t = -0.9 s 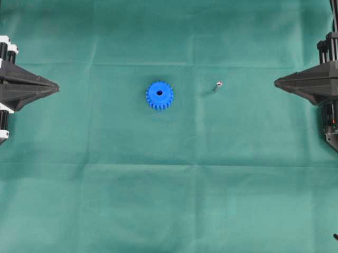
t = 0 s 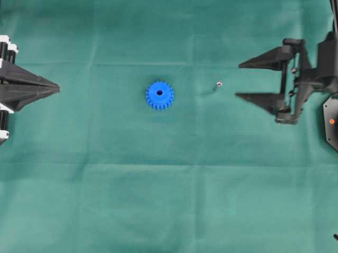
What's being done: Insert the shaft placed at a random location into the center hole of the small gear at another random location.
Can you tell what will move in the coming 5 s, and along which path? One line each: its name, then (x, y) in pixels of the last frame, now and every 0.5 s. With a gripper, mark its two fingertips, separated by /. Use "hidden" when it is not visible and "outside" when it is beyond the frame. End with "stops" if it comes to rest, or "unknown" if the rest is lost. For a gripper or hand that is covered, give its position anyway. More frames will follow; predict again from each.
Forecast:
small metal shaft: (218, 87) (218, 87) (218, 87) (218, 83) (218, 79) (180, 83) hidden hidden hidden hidden hidden
robot's right gripper: (231, 96)/(235, 63) (213, 97)/(218, 70) (212, 85)/(213, 81) (211, 80)/(212, 76) (212, 76)/(213, 71) (175, 80)/(176, 76) (151, 81)/(152, 76) (152, 84)/(152, 80) (151, 85)/(151, 81) (150, 82)/(150, 77) (151, 87)/(151, 82)

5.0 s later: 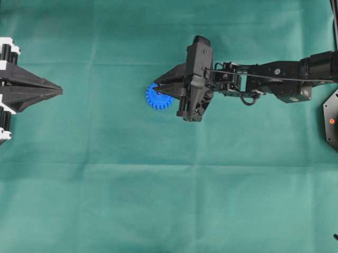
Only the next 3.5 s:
robot's right gripper: (151, 87)/(151, 83) (151, 89)/(151, 85) (151, 92)/(152, 88) (150, 98)/(153, 81) (148, 99)/(153, 72) (155, 97)/(159, 69) (196, 98)/(199, 68) (223, 98)/(225, 66)

